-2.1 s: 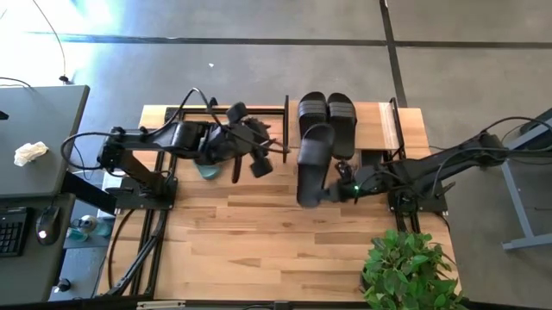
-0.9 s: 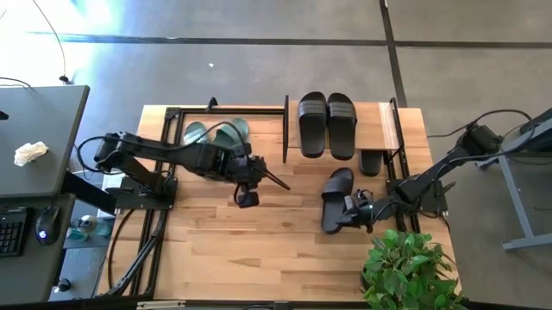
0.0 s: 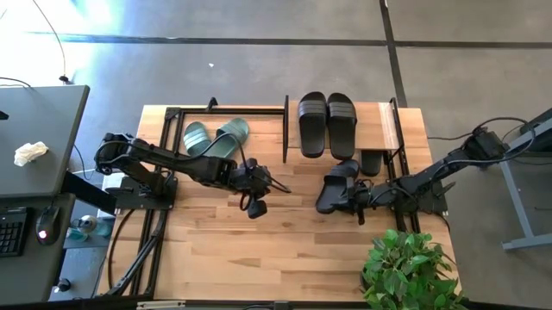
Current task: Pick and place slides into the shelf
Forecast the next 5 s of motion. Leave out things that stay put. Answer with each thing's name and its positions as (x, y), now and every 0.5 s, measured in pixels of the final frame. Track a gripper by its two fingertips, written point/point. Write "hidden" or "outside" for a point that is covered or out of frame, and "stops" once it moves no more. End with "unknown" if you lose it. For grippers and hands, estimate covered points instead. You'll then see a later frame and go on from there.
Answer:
robot's left gripper: (271, 192)/(271, 192) (271, 192)/(271, 193) (275, 206)/(275, 206) (298, 227)/(298, 229) (306, 218)/(308, 218) (311, 216)/(314, 216) (314, 216)/(318, 216) (319, 219)/(323, 218) (322, 215)/(323, 215) (322, 212)/(323, 211) (319, 209)/(320, 208)
robot's right gripper: (330, 205)/(331, 207) (329, 191)/(329, 192) (329, 201)/(329, 202) (329, 205)/(329, 206) (331, 214)/(332, 215) (330, 211)/(331, 212) (330, 211)/(331, 212) (330, 211)/(330, 212) (330, 211)/(330, 212) (331, 218)/(334, 223) (337, 240)/(339, 244)

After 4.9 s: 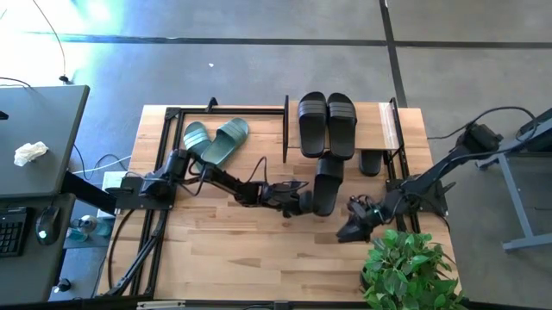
black slide sandal: (328, 183) (328, 183) (334, 185) (341, 187) (346, 184) (342, 171) (341, 160) (343, 157) (344, 156) stops
robot's left gripper: (319, 210)/(320, 209) (318, 210)/(320, 210) (322, 211)/(323, 210) (332, 211)/(333, 211) (336, 210)/(338, 210) (336, 195)/(338, 195) (336, 182)/(337, 181) (340, 177)/(342, 176) (338, 179)/(342, 178) (340, 177)/(345, 175) (339, 175)/(346, 174)
robot's right gripper: (338, 237)/(339, 242) (350, 230)/(351, 229) (360, 194)/(360, 194) (363, 189)/(363, 189) stops

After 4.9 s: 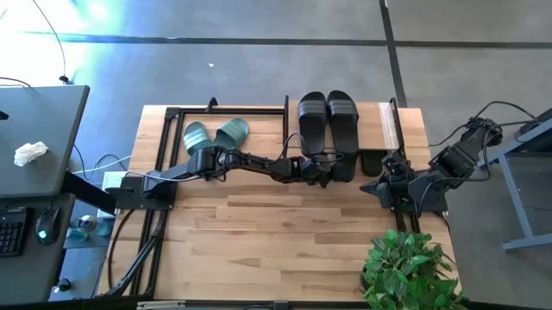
robot's left gripper: (339, 175)/(346, 174) (338, 176)/(348, 177) (337, 180)/(349, 184) (334, 188)/(344, 196) (328, 200)/(334, 209) (331, 204)/(332, 206) (336, 189)/(336, 190) (339, 191)/(339, 191) (342, 177)/(342, 177) (346, 181)/(346, 181) (348, 196)/(348, 196)
robot's right gripper: (361, 188)/(361, 188) (364, 191)/(364, 191) (367, 194)/(367, 194) (367, 198)/(367, 198) (373, 190)/(373, 190) (370, 181)/(370, 181) stops

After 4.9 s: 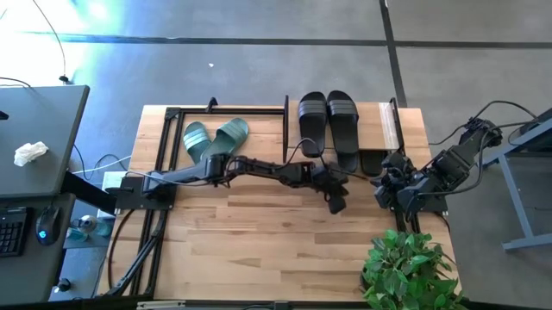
robot's left gripper: (348, 193)/(348, 193) (324, 212)/(324, 212) (291, 200)/(291, 200) (280, 193)/(280, 193) (294, 233)/(294, 233) (297, 204)/(297, 204) (259, 106)/(259, 106) (236, 129)/(236, 129) (222, 134)/(222, 134) (227, 130)/(227, 135) (230, 127)/(227, 137)
robot's right gripper: (371, 182)/(371, 182) (373, 182)/(373, 182) (378, 186)/(378, 186) (379, 193)/(379, 193) (376, 189)/(376, 189) (373, 184)/(373, 184) (371, 183)/(371, 183) (369, 180)/(369, 180) stops

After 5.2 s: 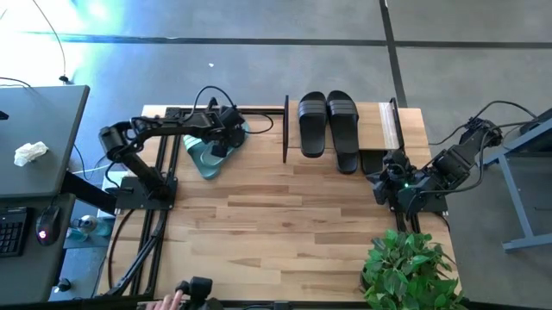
teal slide sandal: (225, 143) (225, 142) (235, 134) (243, 123) (252, 111) (259, 101) (261, 102) (265, 104) (267, 103) (266, 108) (264, 142)
robot's left gripper: (231, 127)/(229, 137) (227, 127)/(226, 128) (230, 117)/(230, 117) (239, 83)/(239, 83) (239, 78)/(239, 78) (244, 86)/(244, 86) (247, 86)/(247, 86) (254, 89)/(254, 89) (257, 93)/(258, 94) (252, 97)/(259, 106) (230, 94)/(244, 105)
robot's right gripper: (367, 177)/(367, 177) (367, 176)/(367, 176) (364, 179)/(364, 179) (331, 186)/(331, 186) (290, 172)/(291, 172) (269, 152)/(275, 149) (268, 142)/(273, 140) (268, 138)/(273, 137) (271, 137)/(272, 137) (273, 134)/(274, 133) (274, 155)/(275, 154)

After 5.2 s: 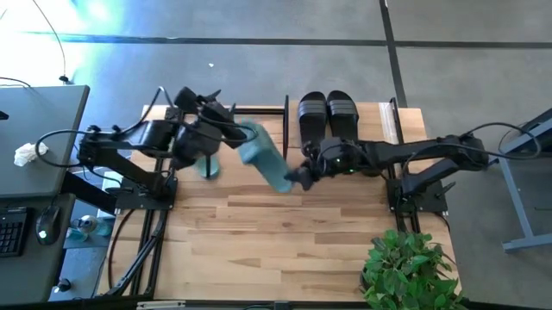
teal slide sandal: (263, 156) (292, 218) (304, 219) (315, 195) (318, 181) (320, 171) (321, 163) stops
robot's left gripper: (223, 91)/(236, 103) (223, 97)/(233, 107) (222, 105)/(231, 114) (227, 115)/(235, 124) (239, 150)/(245, 158) (253, 175)/(257, 183) (263, 185)/(267, 192) (266, 184)/(270, 192) (267, 184)/(271, 192) (268, 187)/(272, 194) (279, 196)/(281, 205)
robot's right gripper: (286, 177)/(287, 176) (323, 230)/(323, 229) (326, 234)/(326, 234) (327, 213)/(328, 214) (325, 199)/(326, 200) (321, 191)/(322, 192) (322, 184)/(323, 185) (319, 183)/(320, 184) (319, 184)/(321, 186) (317, 187)/(318, 190) (318, 181)/(321, 187)

